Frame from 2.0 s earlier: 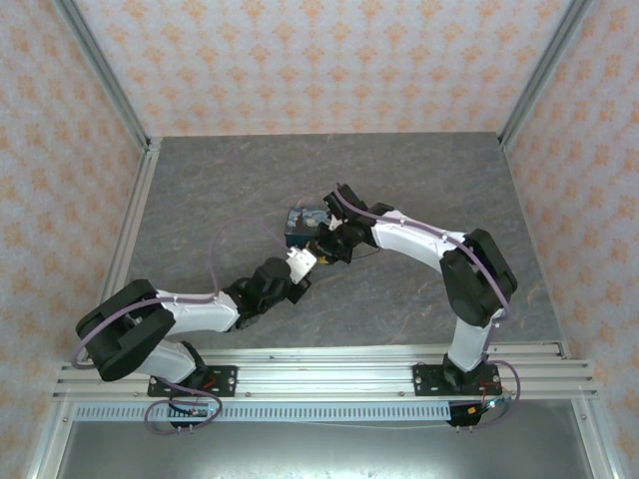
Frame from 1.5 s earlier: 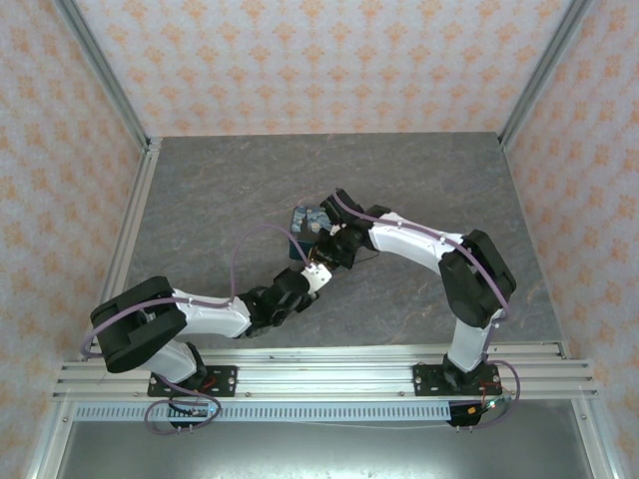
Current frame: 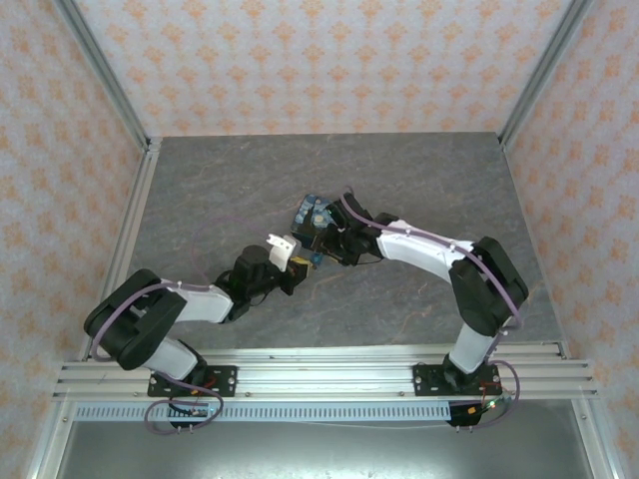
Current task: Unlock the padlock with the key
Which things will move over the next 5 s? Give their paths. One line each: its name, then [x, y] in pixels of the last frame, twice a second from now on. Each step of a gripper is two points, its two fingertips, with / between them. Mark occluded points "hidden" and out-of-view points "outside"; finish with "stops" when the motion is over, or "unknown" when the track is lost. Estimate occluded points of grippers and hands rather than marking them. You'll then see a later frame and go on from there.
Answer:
blue Starry Night tin box: [329, 226] [329, 226] [329, 226] [329, 226] [329, 226] [329, 227] [329, 232] [329, 237] [329, 240] [327, 236] [326, 231]
small metal key: [315, 267] [310, 266] hidden hidden [310, 271] [315, 274] [320, 279] [325, 283] [329, 286] hidden hidden
robot's left gripper: [306, 262]/[309, 264] [286, 255]/[292, 258] [283, 255]/[290, 258] [280, 257]/[287, 260] [280, 258]/[287, 260] [280, 260]/[287, 262] [281, 260]/[288, 262] [281, 260]/[289, 262] [291, 259]/[297, 261] stops
robot's right gripper: [318, 248]/[331, 255] [312, 255]/[326, 260] [310, 260]/[324, 264] [312, 259]/[324, 263] [316, 259]/[321, 261] [318, 258]/[323, 259] [332, 265]/[335, 264] [348, 264]/[351, 263] [324, 276]/[327, 277] [318, 268]/[320, 269] [322, 270]/[334, 270]

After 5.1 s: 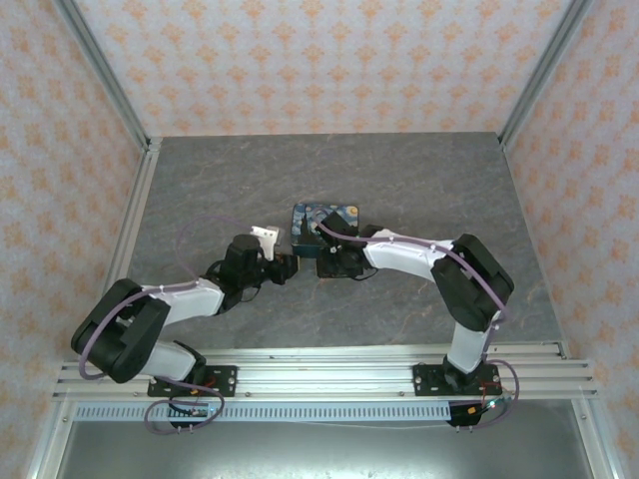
small blue padlock: hidden hidden [322, 264] [321, 264] [319, 264] [318, 264] [317, 263] [317, 263] [324, 266] [331, 264] [336, 259]
small metal key: hidden hidden [321, 279] [321, 279] [319, 278] [318, 277] [317, 275] [316, 274] [322, 281] [329, 276] [333, 271]
robot's left gripper: [293, 258]/[299, 259] [289, 258]/[295, 259] [286, 259]/[293, 260] [286, 259]/[293, 261] [286, 263]/[293, 264] [286, 263]/[293, 265] stops
robot's right gripper: [324, 270]/[338, 270] [331, 252]/[344, 253] [329, 267]/[336, 268] [327, 267]/[334, 269] [324, 266]/[332, 268] [316, 263]/[324, 266] [317, 260]/[320, 261] [320, 264]/[321, 264] [327, 266]/[327, 266] [336, 263]/[337, 264] [344, 253]/[344, 253]

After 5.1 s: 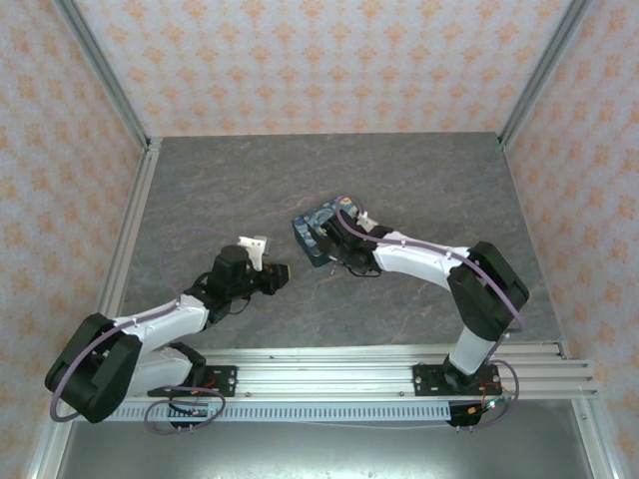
small blue padlock: [337, 258] [344, 256] [347, 253] [345, 250] [350, 248] [346, 257] [315, 302] [324, 303] stops
small metal key: [333, 270] [341, 266] [344, 262] [342, 260] [347, 257] [343, 265] [316, 312] [324, 315] stops
robot's left gripper: [283, 268]/[289, 269] [279, 267]/[286, 268] [277, 268]/[284, 270] [276, 269]/[283, 271] [271, 270]/[280, 272] [243, 244]/[276, 247] [229, 262]/[264, 263] [216, 267]/[253, 266] [183, 227]/[222, 222] [182, 243]/[218, 238] [193, 230]/[228, 227]
robot's right gripper: [345, 253]/[346, 253] [354, 254]/[354, 254] [355, 250]/[355, 251] [353, 245]/[353, 245] [360, 246]/[360, 246] [346, 256]/[347, 256] [317, 303]/[318, 303] [332, 285]/[350, 285] [421, 226]/[461, 235] [461, 238]/[494, 256] [445, 222]/[478, 236]

